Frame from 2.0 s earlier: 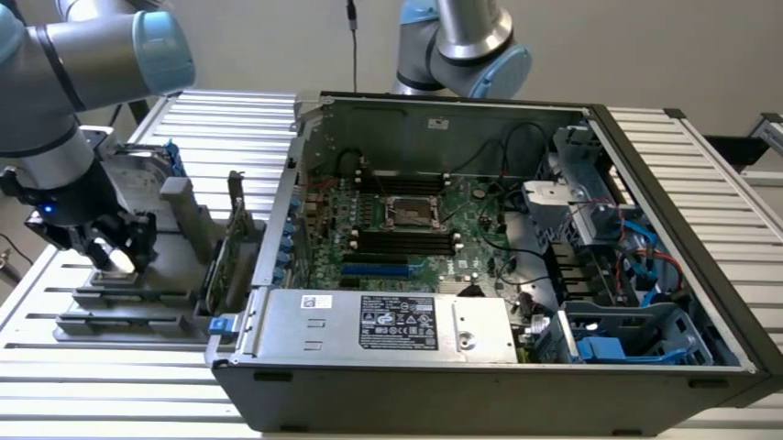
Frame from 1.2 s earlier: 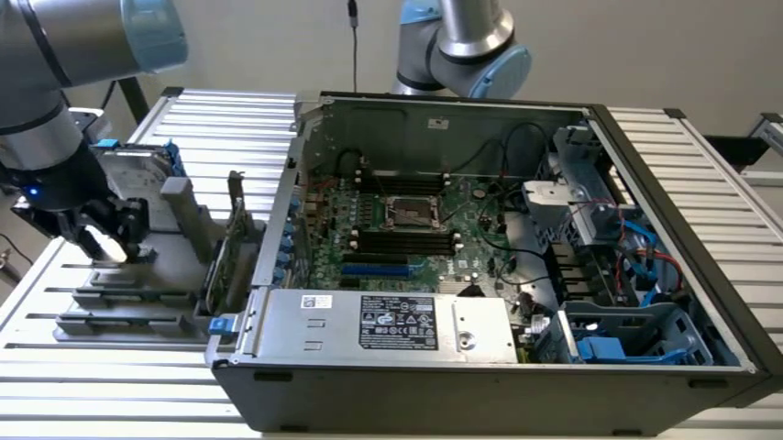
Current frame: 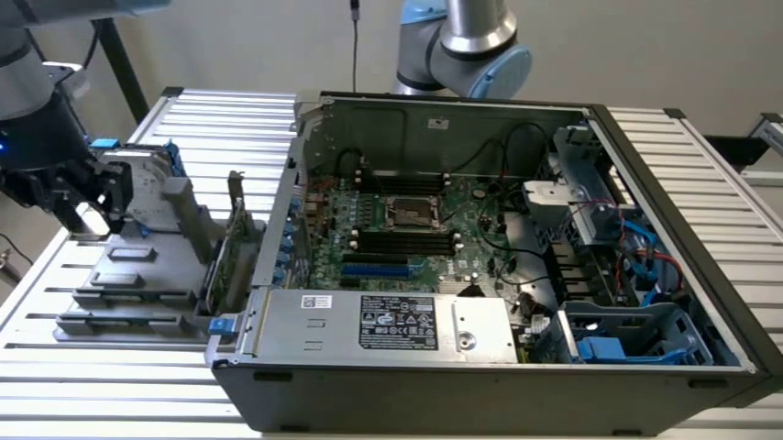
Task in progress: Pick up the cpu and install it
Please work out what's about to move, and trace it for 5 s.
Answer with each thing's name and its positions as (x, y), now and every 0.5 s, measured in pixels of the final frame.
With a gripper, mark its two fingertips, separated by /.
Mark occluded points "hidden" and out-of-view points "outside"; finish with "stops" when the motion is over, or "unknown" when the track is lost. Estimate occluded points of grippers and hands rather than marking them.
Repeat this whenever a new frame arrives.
silver square CPU: (91, 225) (89, 213) (88, 200) (88, 186) (98, 170) (108, 154) (124, 143) (141, 134) (159, 125) (178, 118) (204, 118)
gripper: (117, 228)/(80, 226) (117, 215)/(78, 213) (117, 201)/(76, 199) (118, 187)/(75, 185) (125, 171)/(81, 170) (137, 155)/(92, 153) (152, 140)/(105, 137) (168, 126)/(120, 124) (187, 120)/(139, 117) (210, 120)/(161, 117) (233, 121)/(185, 118)

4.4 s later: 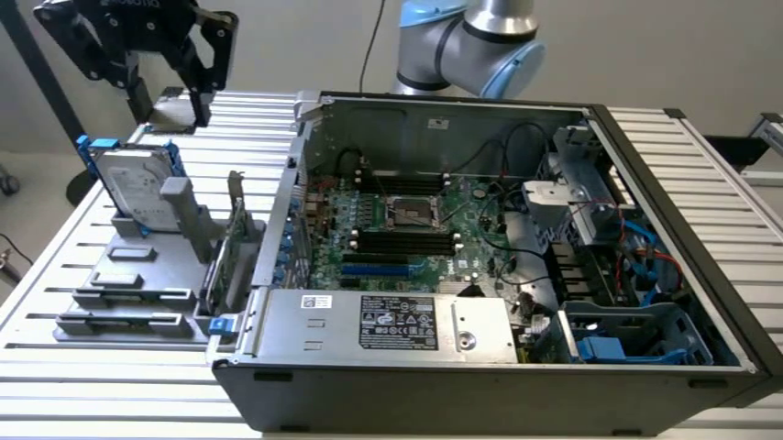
silver square CPU: (172, 117) (199, 118) (225, 119) (251, 120) (275, 122) (300, 124) (325, 126) (351, 130) (372, 135) (393, 139) (408, 143)
gripper: (205, 120)/(157, 117) (229, 121)/(180, 117) (253, 122)/(205, 118) (276, 123)/(228, 120) (300, 126)/(254, 122) (325, 128)/(280, 125) (348, 131)/(305, 128) (369, 134)/(328, 131) (389, 138)/(349, 135) (409, 144)/(370, 141) (426, 149)/(387, 146)

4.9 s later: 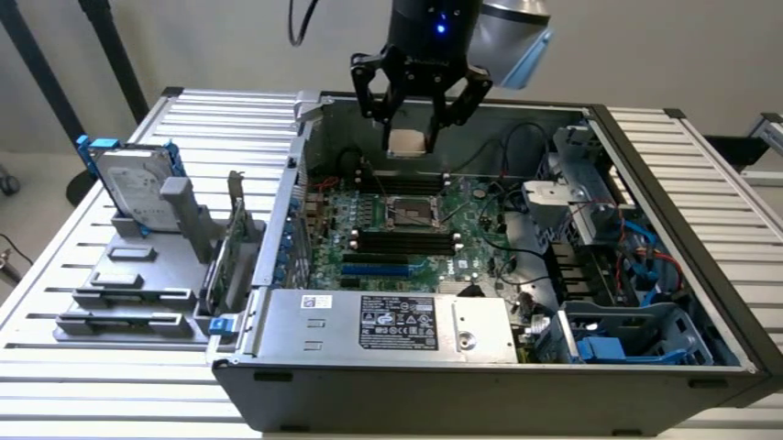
silver square CPU: (407, 143) (411, 142) (415, 142) (416, 144) (416, 148) (417, 153) (416, 156) (416, 160) (418, 166) (420, 170) (420, 172)
gripper: (423, 148)/(385, 145) (429, 149)/(392, 146) (430, 147)/(395, 144) (431, 149)/(397, 146) (432, 153)/(398, 151) (433, 158)/(399, 155) (432, 162)/(399, 159) (431, 166)/(399, 163) (431, 171)/(399, 168) (435, 176)/(403, 173) (435, 177)/(403, 174)

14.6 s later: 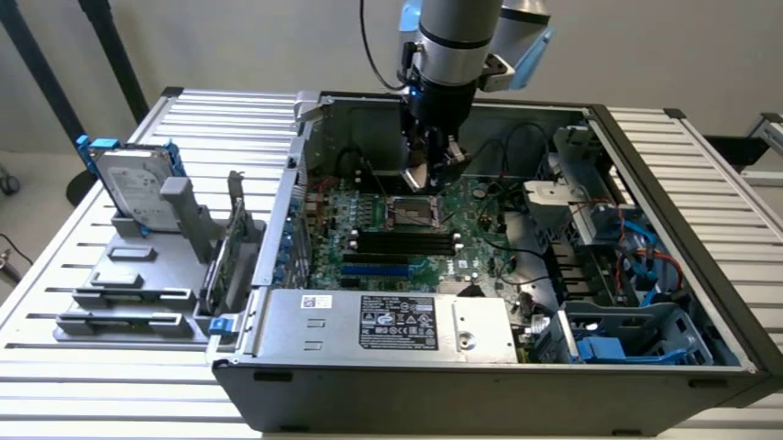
silver square CPU: (420, 177) (420, 178) (420, 180) (420, 181) (418, 182) (414, 185) (405, 188) (404, 190) (405, 193) stops
gripper: (429, 192)/(414, 170) (428, 193)/(415, 171) (427, 194)/(417, 172) (427, 195)/(418, 173) (426, 198)/(419, 175) (422, 200)/(416, 177) (410, 203)/(405, 181) (408, 206)/(404, 184) stops

